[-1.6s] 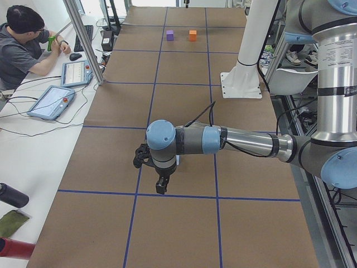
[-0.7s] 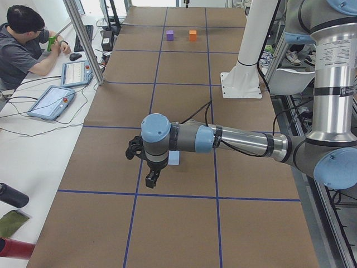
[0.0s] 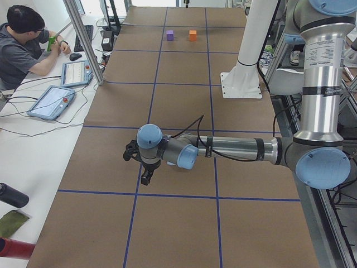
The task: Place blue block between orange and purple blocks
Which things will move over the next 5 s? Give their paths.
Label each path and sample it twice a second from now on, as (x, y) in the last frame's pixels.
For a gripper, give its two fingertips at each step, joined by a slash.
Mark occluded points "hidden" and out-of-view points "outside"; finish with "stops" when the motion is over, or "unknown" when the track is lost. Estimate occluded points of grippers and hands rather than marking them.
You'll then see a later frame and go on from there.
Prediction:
light blue block: (174, 158) (174, 158) (174, 158) (173, 152) (170, 142) (167, 132) (170, 109) (174, 88) (176, 82) stops
left gripper: (144, 185)/(148, 181) (154, 177)/(157, 173) (163, 169)/(166, 164) (167, 160)/(169, 155) (166, 149)/(168, 144) (164, 138)/(167, 133) (168, 114)/(170, 109) (173, 93)/(174, 89) (176, 87)/(176, 83) (174, 83)/(175, 79) (169, 81)/(170, 78)

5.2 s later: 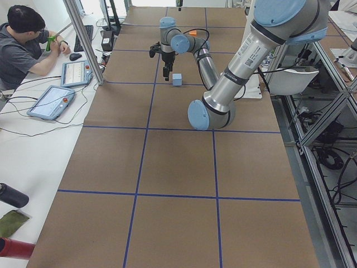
light blue block: (177, 80) (177, 80) (177, 80) (177, 80) (177, 80) (177, 80) (177, 79) (172, 63) (172, 47) (175, 31) (177, 30)
left gripper: (167, 80)/(168, 77) (153, 111)/(156, 108) (155, 138)/(157, 134) (158, 164)/(160, 161) (159, 178)/(162, 174) (160, 177)/(162, 174) (161, 178)/(163, 175) (164, 184)/(167, 181) (167, 186)/(169, 182) stops
right gripper: (180, 11)/(180, 9) (174, 25)/(174, 23) (176, 45)/(176, 43) (178, 66)/(179, 63) (179, 79)/(180, 76) (178, 83)/(179, 79) (178, 82)/(178, 78) (173, 66)/(174, 63) (174, 50)/(174, 47) (177, 34)/(177, 31) (179, 32)/(179, 30)

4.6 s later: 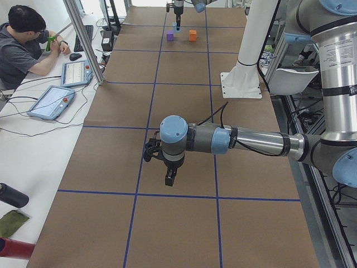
light blue block: (176, 27) (178, 31) (179, 34) stops
right gripper: (178, 30)/(178, 27) (179, 33)/(180, 30) (181, 36)/(181, 34) (182, 36)/(183, 33) (183, 25)/(183, 23) (185, 15)/(185, 13) (186, 5)/(186, 3) stops

